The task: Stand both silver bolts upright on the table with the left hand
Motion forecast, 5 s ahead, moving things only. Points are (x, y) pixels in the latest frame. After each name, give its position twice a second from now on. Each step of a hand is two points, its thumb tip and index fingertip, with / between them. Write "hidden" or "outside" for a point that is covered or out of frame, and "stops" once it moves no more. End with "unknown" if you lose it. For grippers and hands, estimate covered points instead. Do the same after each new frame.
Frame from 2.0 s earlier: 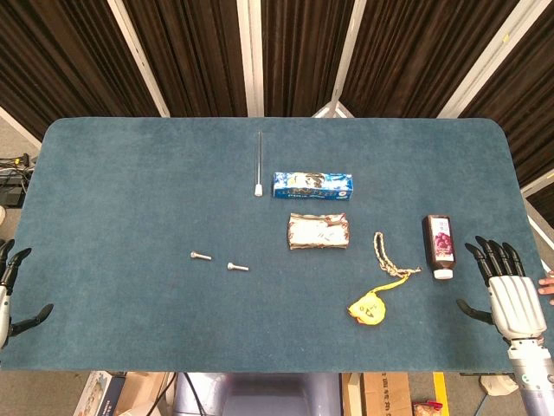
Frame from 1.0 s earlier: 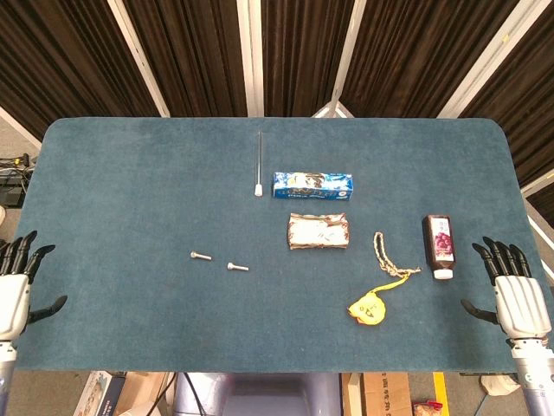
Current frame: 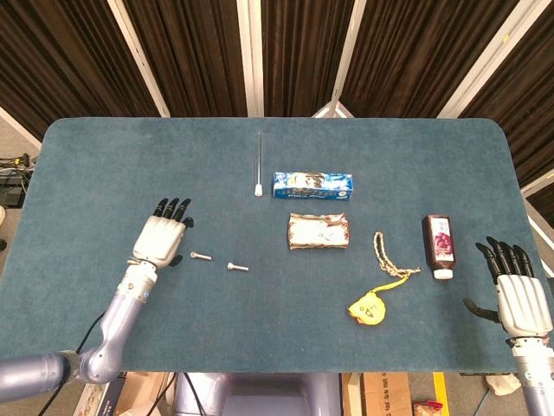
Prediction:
silver bolt: (201, 256) (201, 256) hidden hidden hidden hidden hidden hidden (187, 241) (170, 235) (166, 237)
left robot hand: (181, 257)/(191, 226) (198, 261)/(209, 237) (204, 263)/(212, 243) (205, 263)/(215, 247) (204, 261)/(211, 249) (203, 260)/(207, 252) (202, 259)/(206, 252) (199, 256)/(203, 248) (188, 244)/(189, 237) (169, 239)/(170, 231) (165, 242)/(166, 234)
human hand: outside outside outside outside outside (538, 245)/(534, 238) (537, 241)/(533, 232) (536, 238)/(532, 229) (534, 234)/(532, 225) stops

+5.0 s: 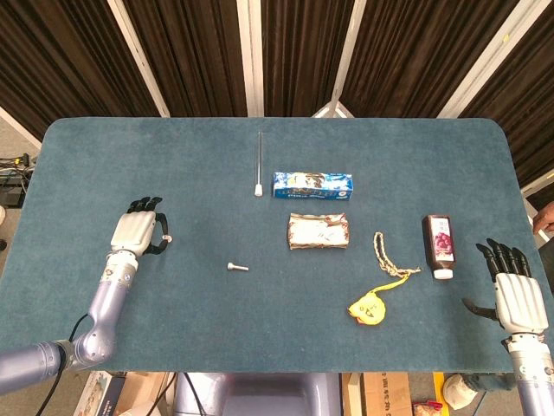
left robot hand: (165, 242)/(166, 234) (161, 244)/(161, 237) (162, 245)/(163, 238) (165, 248)/(169, 227) (186, 248)/(191, 229) (214, 256)/(220, 237) (229, 269)/(236, 248) (236, 274)/(242, 257) (238, 274)/(245, 259) (239, 272)/(244, 261) (239, 271)/(243, 263)
human hand: (534, 234)/(532, 224) (534, 234)/(531, 224) (534, 234)/(531, 225) (535, 237)/(531, 227) (539, 239)/(535, 231) (545, 245)/(540, 237) outside outside outside outside (547, 230)/(540, 222)

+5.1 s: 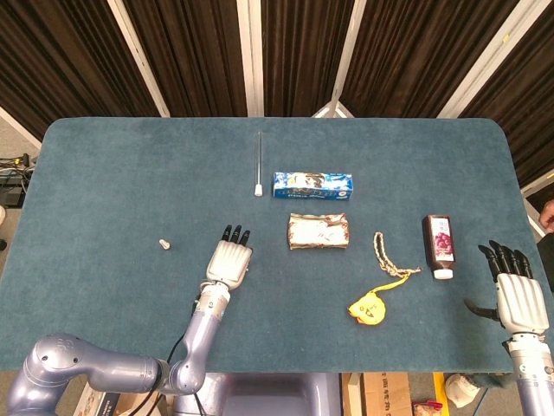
silver bolt: (237, 267) hidden (239, 263) (232, 259) (221, 251) (209, 244) (209, 244) (214, 249) (219, 253) stops
left robot hand: (239, 271)/(242, 263) (239, 271)/(243, 263) (240, 269)/(243, 261) (234, 263)/(236, 255) (223, 255)/(224, 247) (210, 248)/(211, 240) (210, 247)/(210, 240) (215, 252)/(215, 244) (220, 257)/(220, 249) stops

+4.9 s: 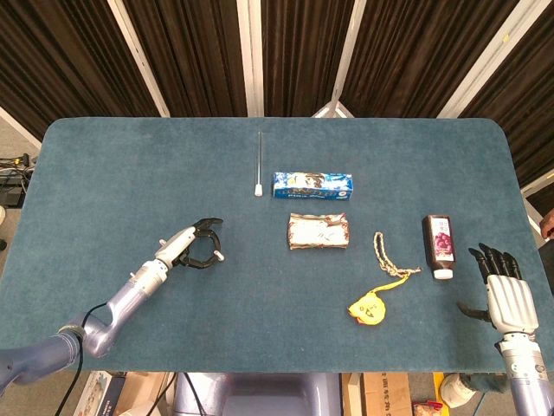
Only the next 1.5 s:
left robot hand: (216, 257)/(218, 250) (218, 254)/(222, 243) (207, 243)/(212, 227) (150, 231)/(155, 213)

